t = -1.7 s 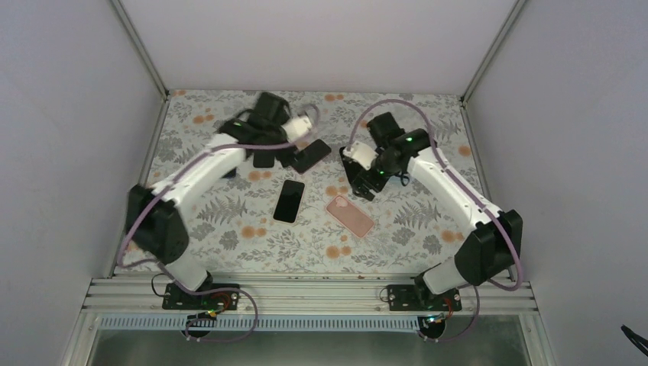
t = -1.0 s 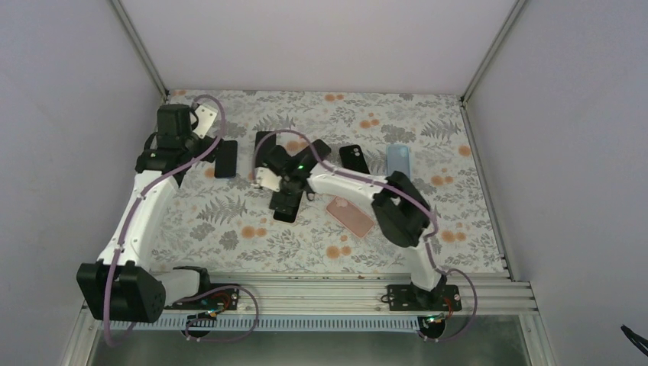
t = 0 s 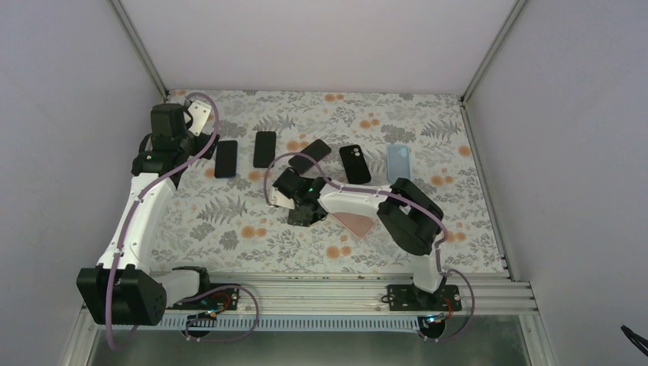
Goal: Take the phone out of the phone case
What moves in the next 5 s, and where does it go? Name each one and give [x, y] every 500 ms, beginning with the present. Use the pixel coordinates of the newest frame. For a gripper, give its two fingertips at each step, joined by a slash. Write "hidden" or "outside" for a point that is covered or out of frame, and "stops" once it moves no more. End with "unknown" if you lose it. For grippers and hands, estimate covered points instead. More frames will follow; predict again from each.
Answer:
black-screen phone with teal edge: [302, 205] [310, 201] [315, 198] [316, 197] [318, 195] [309, 182] [284, 163] [276, 159] [275, 157] [276, 165] [283, 172]
beige phone case: [302, 205] [310, 201] [315, 198] [316, 197] [318, 195] [309, 182] [284, 163] [276, 159] [275, 157] [276, 165] [283, 172]
pink phone case: [352, 218] [356, 213] [358, 210] stops
robot's left gripper: [176, 120]/[211, 135] [178, 121]/[212, 136] [180, 123]/[213, 138] [185, 127]/[217, 142] [199, 129]/[228, 146] [249, 151]/[261, 158] [262, 158]/[271, 157] [268, 156]/[272, 155] [267, 153]/[268, 154] [266, 165]/[267, 168] [273, 171]/[273, 173]
robot's right gripper: [297, 216]/[302, 186] [310, 213]/[319, 184] [318, 210]/[329, 186] [325, 214]/[337, 190] [328, 209]/[337, 193] [319, 191]/[329, 171] [297, 179]/[306, 158] [291, 176]/[300, 155] [292, 187]/[301, 159] [310, 194]/[313, 171] [310, 193]/[311, 172]

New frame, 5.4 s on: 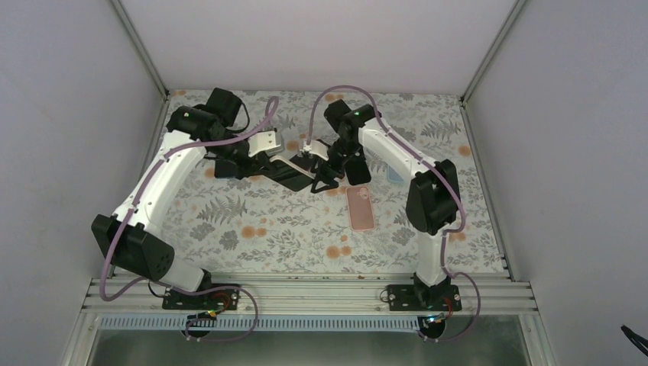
black-screen phone with teal edge: [287, 173] [301, 192] [300, 191] [301, 189] [302, 188] [300, 184] [298, 176] [296, 163] [309, 147] [321, 122] [321, 104]
beige phone case: [287, 173] [301, 192] [300, 191] [301, 189] [302, 188] [300, 184] [298, 176] [296, 163] [309, 147] [321, 122] [321, 104]
robot's left gripper: [277, 170]/[277, 173] [288, 188]/[288, 191] [288, 188]/[288, 191] [291, 184]/[291, 186] [291, 184]/[291, 186] [291, 180]/[290, 183] [293, 178]/[293, 180] [285, 151]/[284, 153] [280, 127]/[283, 150] [278, 109]/[297, 139] [312, 116]/[332, 142]
robot's right gripper: [314, 191]/[314, 172] [323, 176]/[324, 159] [334, 194]/[335, 175] [330, 205]/[329, 186] [329, 203]/[328, 185] [325, 190]/[329, 172] [312, 194]/[314, 172] [303, 163]/[303, 161] [308, 156]/[308, 155] [331, 126]/[333, 125] [329, 112]/[331, 112]

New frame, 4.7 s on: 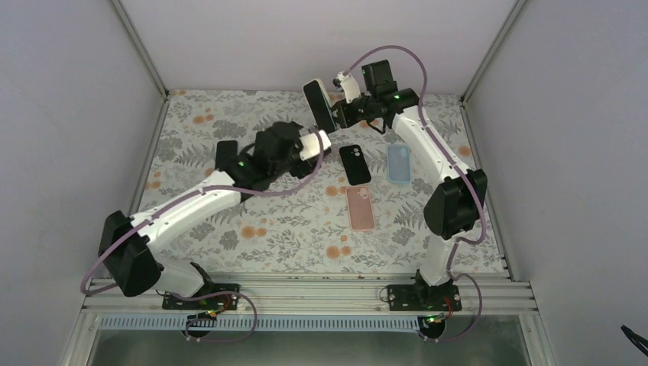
black-screen phone with teal edge: [321, 106] [321, 101] [321, 96] [323, 91] [325, 85] [336, 74] [343, 61] [345, 57] [331, 66] [295, 105] [260, 184]
beige phone case: [321, 106] [321, 101] [322, 96] [324, 91] [326, 85] [338, 74] [346, 61] [348, 58] [355, 75] [348, 120] [320, 198]
robot's left gripper: [302, 127]/[319, 154] [320, 113]/[340, 138] [311, 103]/[335, 125] [313, 95]/[337, 117] [311, 94]/[335, 114] [314, 91]/[337, 108] [324, 85]/[336, 93] [331, 83]/[333, 84] [310, 89]/[312, 90] [270, 122]/[271, 124] [240, 192]/[241, 194]
robot's right gripper: [328, 115]/[330, 114] [329, 106]/[330, 106] [328, 105]/[329, 104] [326, 103]/[328, 103] [325, 101]/[327, 101] [339, 93]/[341, 93] [341, 78]/[344, 77] [342, 73]/[344, 73] [360, 86]/[363, 86] [356, 127]/[358, 127] [327, 203]/[328, 203]

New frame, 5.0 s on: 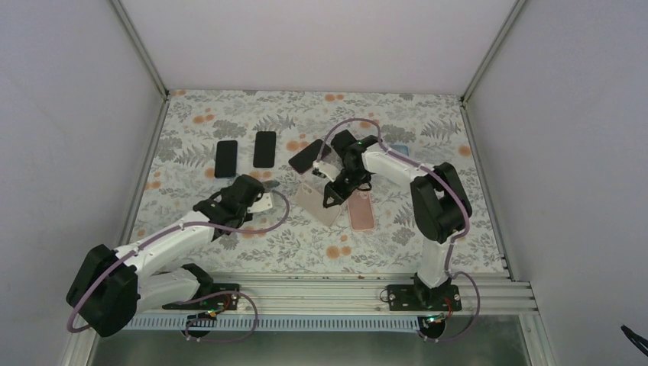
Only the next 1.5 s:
black-screen phone with teal edge: [257, 190] [265, 204] stops
robot's left gripper: [240, 194]/[240, 195] [248, 211]/[249, 228] [222, 136]/[245, 166] [115, 130]/[155, 133]
robot's right gripper: [326, 205]/[327, 204] [330, 216]/[338, 210] [348, 175]/[370, 156] [456, 116]/[493, 118]

